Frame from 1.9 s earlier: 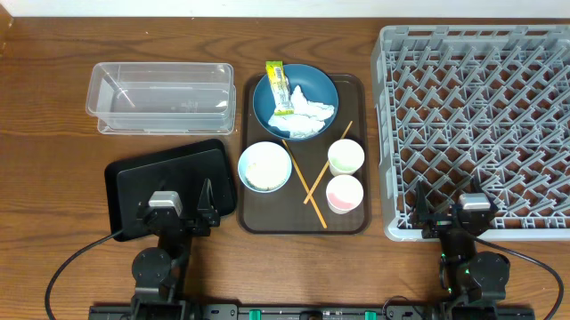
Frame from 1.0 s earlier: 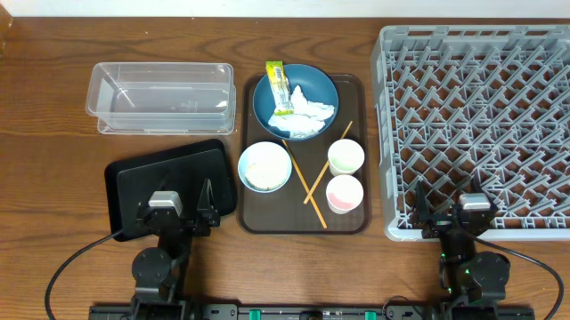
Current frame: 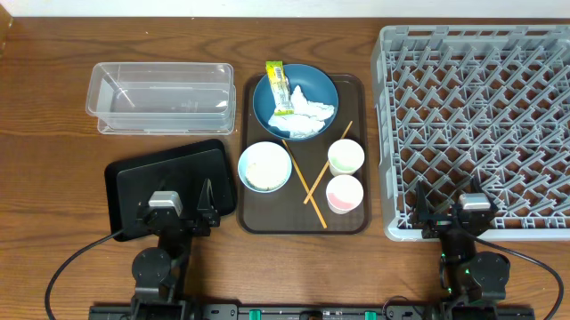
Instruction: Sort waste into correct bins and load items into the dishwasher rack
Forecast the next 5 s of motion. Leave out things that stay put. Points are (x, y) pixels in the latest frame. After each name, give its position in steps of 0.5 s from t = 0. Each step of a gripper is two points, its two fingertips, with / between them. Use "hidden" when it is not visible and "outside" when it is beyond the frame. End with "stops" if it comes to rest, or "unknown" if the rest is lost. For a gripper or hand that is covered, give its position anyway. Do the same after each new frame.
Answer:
robot's left gripper: (165, 184)/(206, 182) (165, 184)/(206, 182) (165, 184)/(206, 182) (165, 184)/(206, 182) (170, 182)/(211, 180) (173, 175)/(214, 169) (179, 181)/(220, 175) (200, 109)/(241, 106) (254, 79)/(290, 81) (267, 100)/(296, 103) (280, 104)/(282, 104)
robot's right gripper: (419, 182)/(469, 180) (419, 182)/(469, 180) (419, 182)/(469, 180) (415, 183)/(464, 180) (415, 183)/(464, 180) (420, 172)/(469, 172) stops

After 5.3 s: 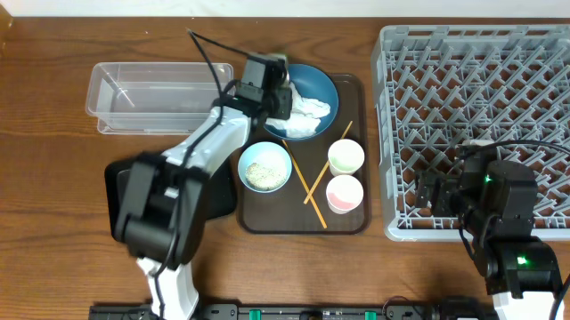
yellow-green snack wrapper: (280, 82) (247, 43) hidden (183, 106) (183, 106) (183, 106) hidden hidden hidden hidden (183, 106)
crumpled white napkin: (297, 113) (297, 112) (297, 112) (297, 112) (300, 113) (293, 112) (246, 104) (200, 96) (189, 98) hidden (189, 99)
robot's left gripper: (280, 94)/(281, 94) (210, 79)/(211, 79) (175, 97)/(185, 85) (244, 83)/(266, 80) (281, 112)/(307, 119) (296, 122)/(298, 123) (261, 82)/(262, 82) (185, 86)/(191, 84) (175, 88)/(194, 80) (190, 131)/(227, 119) (249, 143)/(286, 142)

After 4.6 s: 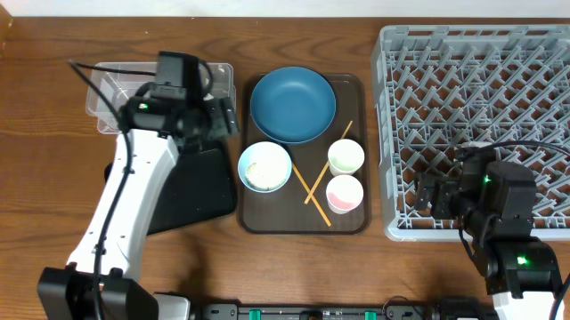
small light blue bowl: (265, 167) (265, 167) (265, 167) (264, 167) (262, 165) (231, 163) (200, 163) (196, 162) (190, 159) (187, 157) (185, 156)
white rice: (264, 175) (264, 175) (264, 175) (263, 175) (261, 173) (228, 171) (193, 172) (186, 186) (187, 192) stops
robot's left gripper: (198, 131)/(235, 121) (262, 151)/(299, 153) (278, 160)/(307, 164) (289, 171)/(299, 173) (285, 171)/(286, 171) (254, 149)/(255, 149) (213, 152)/(214, 151) (197, 152)/(197, 152) (184, 145)/(184, 144) (183, 149)/(183, 148) (181, 142)/(181, 141)

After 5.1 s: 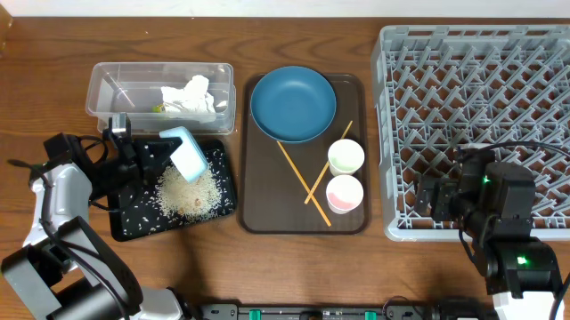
small light blue bowl: (184, 155) (198, 157) (262, 171) (268, 171) (274, 172) stops
pale pink cup: (344, 194) (344, 194) (344, 194) (344, 194) (344, 194) (341, 192) (325, 182) (320, 142) (339, 163) (349, 172) (350, 170)
robot's left gripper: (180, 142)/(180, 141) (199, 145)/(199, 144) (280, 172)/(281, 172) (281, 169)/(293, 171) (304, 168)/(321, 173) (321, 191)/(335, 197) (316, 190)/(317, 190) (307, 142)/(308, 142) (329, 164)/(329, 164) (340, 174)/(340, 173) (342, 170)/(342, 169)
robot's right gripper: (416, 177)/(464, 178) (416, 177)/(464, 179) (416, 177)/(464, 179) (416, 177)/(464, 179) (416, 177)/(464, 179) (416, 177)/(464, 179) (417, 179)/(465, 180) (383, 180)/(422, 166) (356, 197)/(370, 166) (355, 192)/(363, 161) (348, 196)/(353, 163)

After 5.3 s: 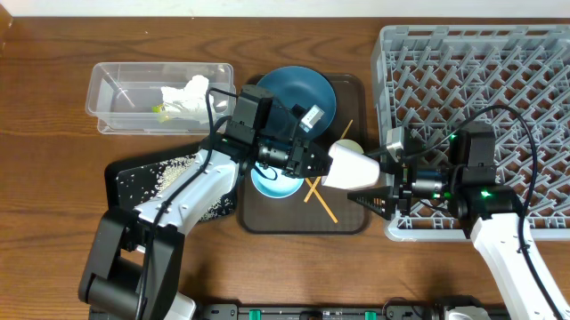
pale pink cup: (351, 168) (351, 168) (364, 160) (396, 142) (468, 139) (539, 150) (552, 169) (559, 182) stops
robot's left gripper: (342, 170)/(342, 169) (342, 170)/(342, 170) (339, 168)/(345, 166) (283, 167)/(303, 162) (231, 155)/(257, 152) (228, 155)/(254, 153) (228, 156)/(254, 154) (227, 156)/(255, 154) (266, 129)/(295, 133) (317, 145)/(342, 154) (329, 162)/(330, 163)
robot's right gripper: (348, 194)/(354, 161) (349, 188)/(354, 164) (350, 181)/(359, 161) (374, 171)/(394, 164) (465, 145)/(493, 152) (558, 150)/outside outside (559, 157)/outside (540, 112)/outside (478, 106)/(519, 122) (478, 109)/(521, 125)

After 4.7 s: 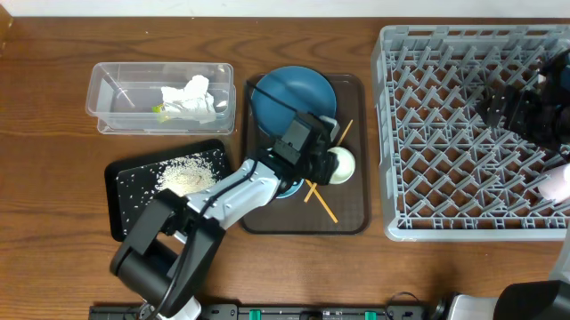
pale green cup: (338, 165) (339, 163) (310, 132) (318, 141) (323, 147) (322, 146) (330, 143) (446, 106) (535, 135) (538, 151) (537, 157)
robot's left gripper: (323, 159)/(337, 164) (327, 155)/(328, 155) (299, 132)/(300, 132) (314, 143)/(314, 143) (317, 147)/(317, 147) (317, 148)/(317, 148) (297, 150)/(311, 146) (235, 148)/(260, 143) (227, 147)/(253, 143) stops
robot's right gripper: (478, 107)/(520, 124) (475, 116)/(519, 131) (424, 143)/(455, 146) (352, 171)/(365, 153) (323, 175)/(325, 147) (322, 166)/(323, 146) (330, 159)/(340, 145) (444, 123)/(471, 124) (522, 140)/(550, 153) (532, 154)/(557, 169) (524, 123)/(563, 151)

